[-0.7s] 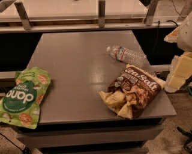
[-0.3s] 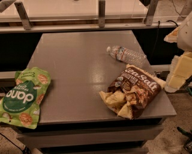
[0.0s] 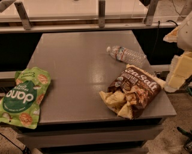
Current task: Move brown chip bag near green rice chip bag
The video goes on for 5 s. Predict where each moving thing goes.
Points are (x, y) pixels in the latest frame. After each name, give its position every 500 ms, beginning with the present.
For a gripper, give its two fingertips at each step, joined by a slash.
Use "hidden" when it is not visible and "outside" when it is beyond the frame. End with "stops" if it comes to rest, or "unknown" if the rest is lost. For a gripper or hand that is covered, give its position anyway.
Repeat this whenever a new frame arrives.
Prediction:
brown chip bag: (133, 92) (133, 92) (133, 92) (133, 92) (132, 92) (131, 92) (129, 91) (128, 91) (120, 88) (108, 82) (95, 79)
robot gripper: (163, 39)/(166, 90) (158, 43)/(162, 92) (150, 51)/(155, 97) (140, 62)/(147, 102) (131, 72)/(139, 108) (129, 76)/(136, 104) (128, 76)/(134, 101) (127, 76)/(132, 99) (119, 73)/(125, 92) (107, 68)/(113, 83) (96, 65)/(100, 79)

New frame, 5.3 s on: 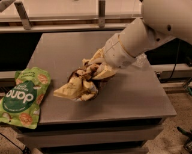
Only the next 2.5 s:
brown chip bag: (86, 79) (80, 82) (73, 84) (68, 86) (69, 89) (69, 91)
robot gripper: (88, 64)/(92, 79) (81, 66)/(86, 81) (74, 69)/(79, 83) (69, 71)/(74, 85) (68, 72)/(75, 87) (68, 74)/(76, 89)

